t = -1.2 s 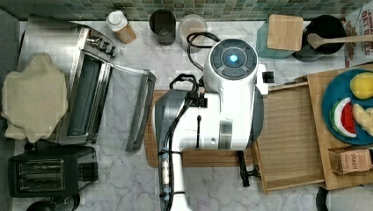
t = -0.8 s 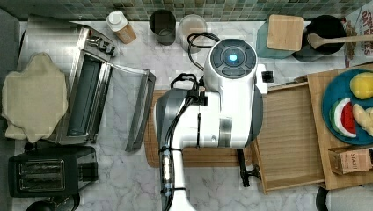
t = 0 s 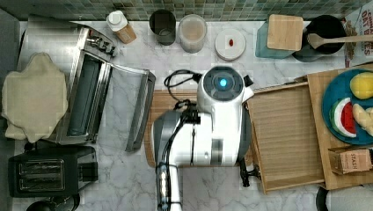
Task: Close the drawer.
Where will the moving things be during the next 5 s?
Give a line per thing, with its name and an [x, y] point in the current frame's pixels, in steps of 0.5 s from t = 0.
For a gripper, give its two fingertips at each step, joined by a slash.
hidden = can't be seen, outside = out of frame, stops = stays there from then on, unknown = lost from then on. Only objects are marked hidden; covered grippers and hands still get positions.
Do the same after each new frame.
wooden drawer with black handle: [286, 138] [286, 138] [286, 138] [286, 138] [286, 138] [288, 137] [296, 135] [314, 132] [339, 129] [345, 128] [345, 128]
gripper: [214, 119]/[209, 118] [216, 124]/[211, 124] [220, 129]/[215, 130] [222, 138]/[217, 139] [233, 144]/[229, 146] [239, 143]/[235, 144] [244, 141]/[240, 142] [266, 137]/[262, 138] [298, 133]/[294, 133] stops

